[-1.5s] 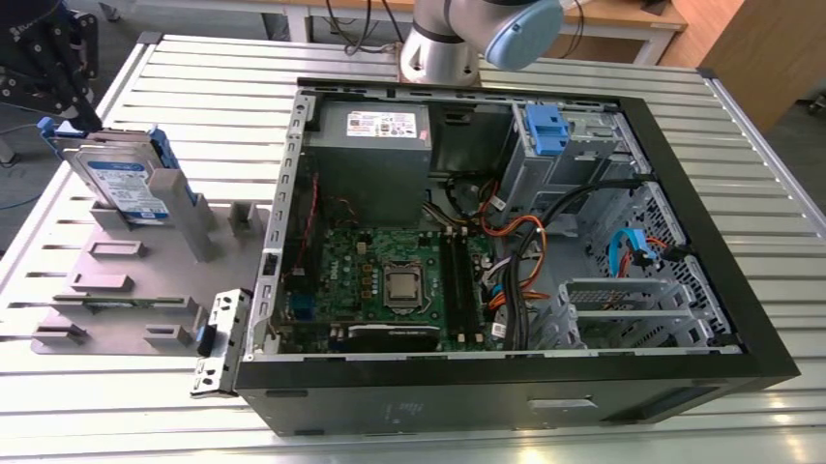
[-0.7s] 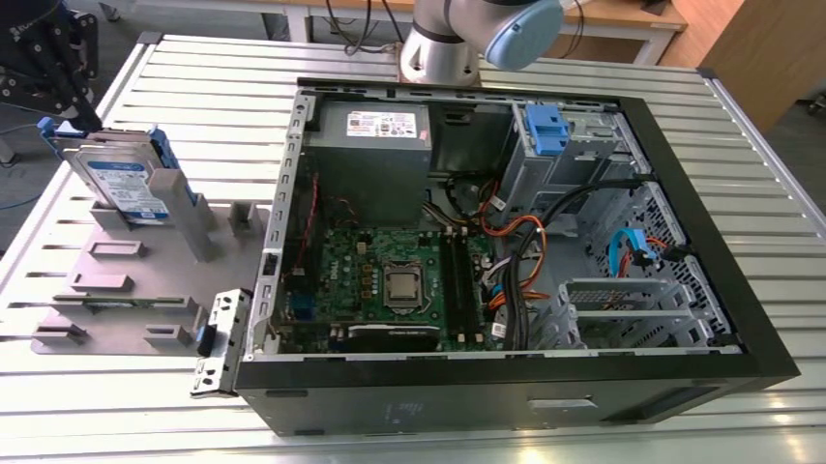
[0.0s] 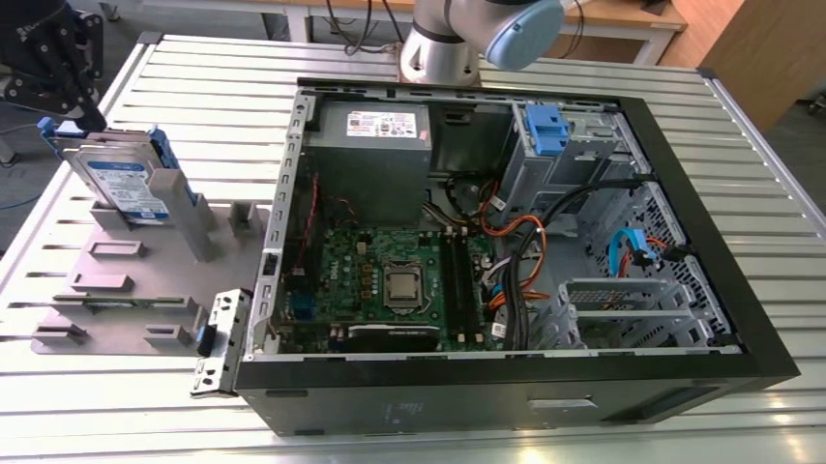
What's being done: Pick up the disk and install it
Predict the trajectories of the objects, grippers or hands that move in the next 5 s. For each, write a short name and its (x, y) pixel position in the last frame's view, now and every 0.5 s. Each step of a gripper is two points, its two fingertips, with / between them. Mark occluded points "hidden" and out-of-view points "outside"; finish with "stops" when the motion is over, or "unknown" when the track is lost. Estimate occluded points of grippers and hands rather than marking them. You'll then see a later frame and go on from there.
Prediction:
black robot gripper: (97, 131)/(103, 126) (98, 131)/(104, 126) (98, 131)/(105, 126) (98, 131)/(105, 126) (98, 131)/(105, 126) (98, 131)/(105, 126) (95, 134)/(106, 123) (91, 139)/(108, 117) (86, 144)/(110, 112) (85, 147)/(113, 111) (90, 152)/(116, 116)

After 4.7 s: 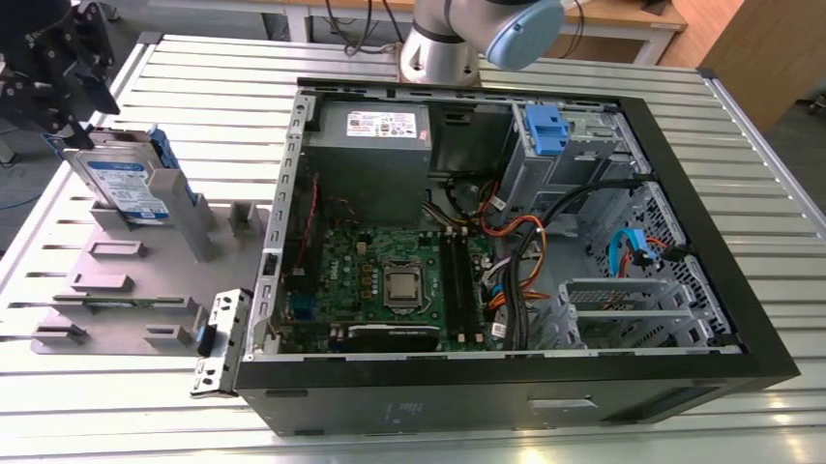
black robot gripper: (86, 148)/(114, 112) (92, 154)/(117, 119) (97, 160)/(120, 125) (100, 165)/(123, 130) (102, 167)/(125, 133) (103, 168)/(126, 134) (104, 168)/(126, 134) (107, 165)/(124, 137) (109, 164)/(122, 140) stops

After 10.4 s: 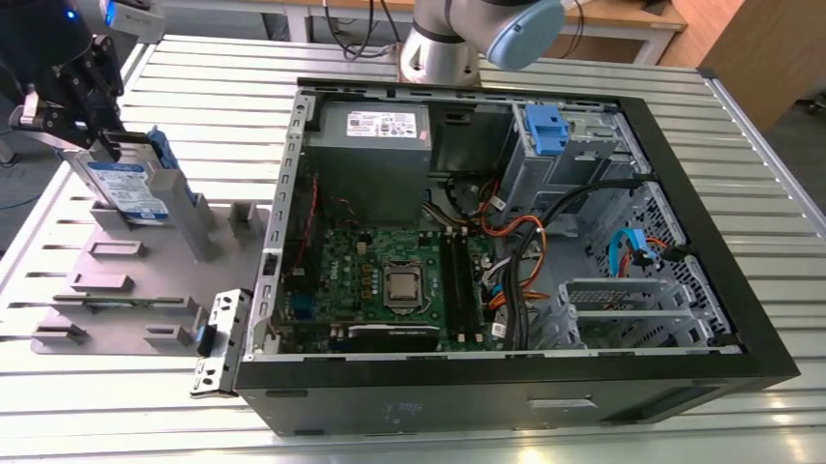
hard disk in blue caddy: (128, 178) (126, 174) (123, 169) (121, 165) (120, 162) (120, 162) (119, 160) (116, 157) (113, 151) (110, 145) (108, 139)
black robot gripper: (110, 162)/(121, 142) (106, 157)/(118, 137) (103, 152)/(115, 132) (100, 147)/(112, 128) (98, 144)/(110, 125) (98, 144)/(110, 125) (96, 142)/(108, 123) (93, 138)/(106, 119) (88, 131)/(101, 112) (84, 124)/(96, 105) (79, 117)/(92, 98)

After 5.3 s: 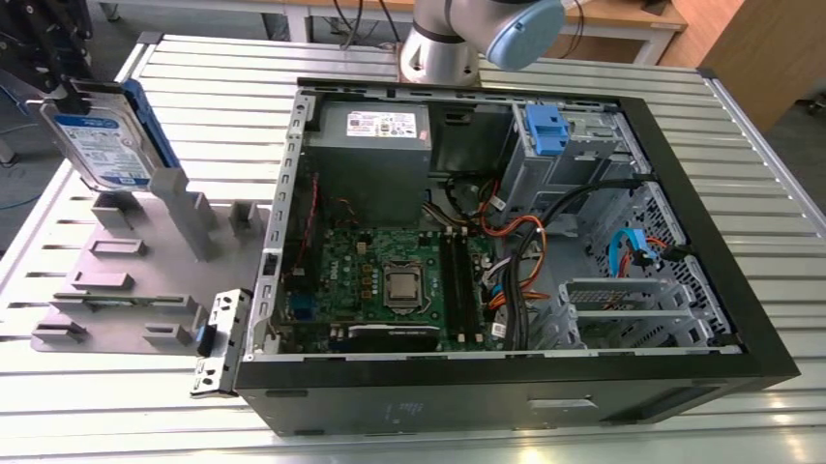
hard disk in blue caddy: (106, 135) (104, 132) (102, 128) (101, 125) (99, 122) (97, 120) (95, 117) (93, 114) (91, 110) (89, 106) (88, 103)
black robot gripper: (76, 113)/(89, 94) (74, 110)/(86, 90) (71, 106)/(84, 86) (68, 102)/(81, 82) (66, 99)/(79, 80) (63, 96)/(76, 76) (61, 92)/(74, 72) (58, 87)/(71, 67) (55, 82)/(67, 63) (52, 77)/(64, 58) (49, 73)/(62, 54)

